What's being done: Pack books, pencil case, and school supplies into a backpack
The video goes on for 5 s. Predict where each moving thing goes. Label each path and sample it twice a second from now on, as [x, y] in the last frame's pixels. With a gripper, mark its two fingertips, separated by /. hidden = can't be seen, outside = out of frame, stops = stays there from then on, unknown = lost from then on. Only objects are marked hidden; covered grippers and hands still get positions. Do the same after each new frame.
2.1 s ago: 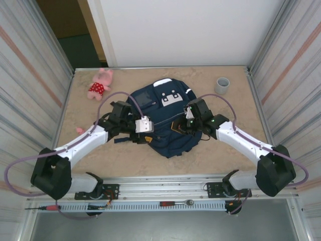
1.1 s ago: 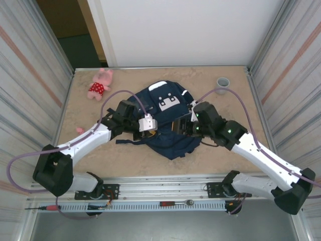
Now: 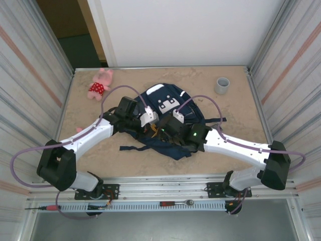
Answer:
robot's left gripper: [158, 131]/[158, 132] [159, 129]/[159, 130] [160, 128]/[160, 129] [160, 128]/[160, 129] [161, 127]/[161, 128] [161, 127]/[161, 128] [161, 128]/[161, 129] [161, 129]/[161, 130] [159, 128]/[159, 129] [152, 124]/[155, 131] [133, 130]/[141, 129]
robot's right gripper: [160, 133]/[165, 135] [180, 130]/[184, 131] [163, 128]/[169, 129] [163, 130]/[168, 131] [166, 129]/[171, 130] [167, 129]/[171, 130] [170, 130]/[170, 130] [170, 132]/[174, 132] [173, 131]/[174, 131] [174, 136]/[175, 136] [170, 143]/[170, 143]

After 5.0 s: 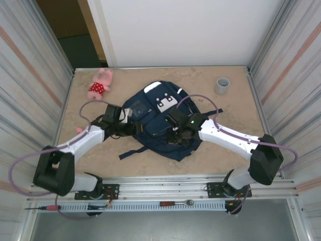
navy blue backpack: [164, 120] [164, 117] [163, 114] [162, 114] [161, 113] [160, 113] stops
robot's left gripper: [133, 130]/[141, 129] [134, 113]/[142, 110] [131, 125]/[138, 120] [143, 131]/[147, 125] [141, 125]/[141, 125] [131, 123]/[133, 121] [144, 131]/[151, 126] [149, 130]/[150, 129] [139, 125]/[139, 125] [132, 129]/[132, 129] [140, 122]/[148, 121]
robot's right gripper: [170, 143]/[171, 143] [154, 140]/[155, 140] [150, 136]/[150, 136] [150, 137]/[150, 137] [157, 136]/[157, 136] [168, 133]/[168, 133] [165, 135]/[165, 135] [165, 136]/[165, 136] [180, 126]/[180, 126] [194, 115]/[194, 115] [179, 121]/[179, 121]

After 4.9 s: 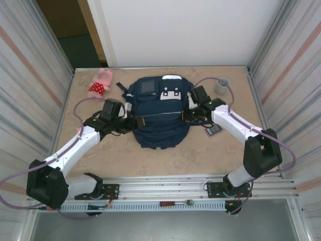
navy blue backpack: [160, 110] [153, 114] stops
robot's left gripper: [136, 126]/[143, 123] [152, 114]/[157, 126] [162, 122]/[162, 131] [160, 125]/[160, 126] [159, 126]/[159, 128] [159, 127]/[159, 128] [148, 119]/[149, 133] [144, 119]/[144, 134] [145, 123]/[144, 129] [143, 119]/[143, 119] [143, 119]/[143, 120]
robot's right gripper: [185, 118]/[185, 118] [171, 125]/[171, 125] [170, 127]/[170, 127] [178, 123]/[178, 123] [181, 119]/[181, 119] [183, 118]/[183, 118] [180, 113]/[187, 112] [182, 125]/[189, 120] [181, 125]/[188, 119] [177, 124]/[185, 117] [168, 127]/[174, 119]

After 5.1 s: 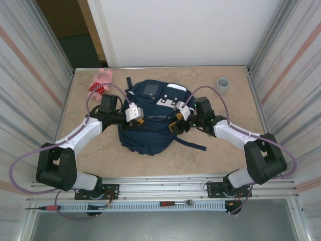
robot's left gripper: [143, 119]/[143, 120] [143, 119]/[143, 119] [144, 119]/[144, 119] [144, 119]/[144, 119] [144, 119]/[144, 119] [145, 119]/[145, 120] [147, 120]/[147, 121] [146, 121]/[146, 121] [149, 119]/[149, 119] stops
robot's right gripper: [169, 127]/[174, 119] [175, 124]/[179, 116] [169, 123]/[173, 115] [170, 123]/[171, 120] [169, 124]/[169, 123] [165, 127]/[167, 126] [168, 125]/[168, 125] [163, 128]/[163, 128] [172, 125]/[172, 125] [161, 127]/[161, 127] [164, 122]/[171, 126]

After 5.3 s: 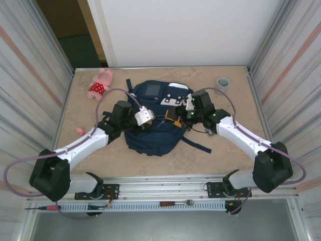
robot's left gripper: [150, 120]/[151, 120] [151, 121]/[151, 121] [148, 122]/[153, 129] [147, 127]/[155, 128] [158, 128]/[164, 130] [160, 127]/[165, 129] [151, 124]/[160, 126] [157, 125]/[162, 127] [161, 126]/[162, 126] [151, 125]/[151, 125] [156, 128]/[156, 128]
robot's right gripper: [166, 117]/[171, 122] [167, 115]/[169, 117] [167, 118]/[168, 118] [166, 119]/[166, 119] [166, 119]/[166, 119] [166, 119]/[166, 119] [166, 119]/[166, 119] [165, 118]/[166, 118] [165, 118]/[165, 118] [169, 117]/[169, 117] [159, 116]/[163, 119]

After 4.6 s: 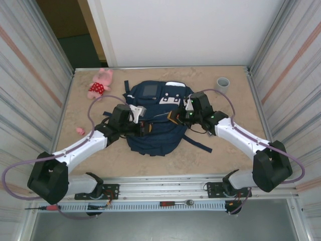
navy blue backpack: [159, 117] [159, 117] [160, 117] [161, 116] [163, 116] [165, 116] [166, 116] [162, 118] stops
robot's left gripper: [150, 126]/[150, 126] [156, 128]/[156, 128] [143, 123]/[144, 123] [147, 127]/[147, 127] [145, 126]/[145, 126] [143, 125]/[143, 125] [140, 122]/[140, 122] [128, 116]/[137, 116] [143, 115]/[152, 127] [153, 109]/[158, 119] [155, 114]/[155, 115]
robot's right gripper: [169, 117]/[169, 118] [159, 116]/[162, 119] [171, 115]/[172, 115] [160, 112]/[167, 118] [164, 116]/[165, 117] [167, 112]/[173, 118] [164, 114]/[164, 114] [160, 113]/[160, 113] [159, 114]/[161, 115] [160, 115]/[162, 116] [178, 107]/[185, 113]

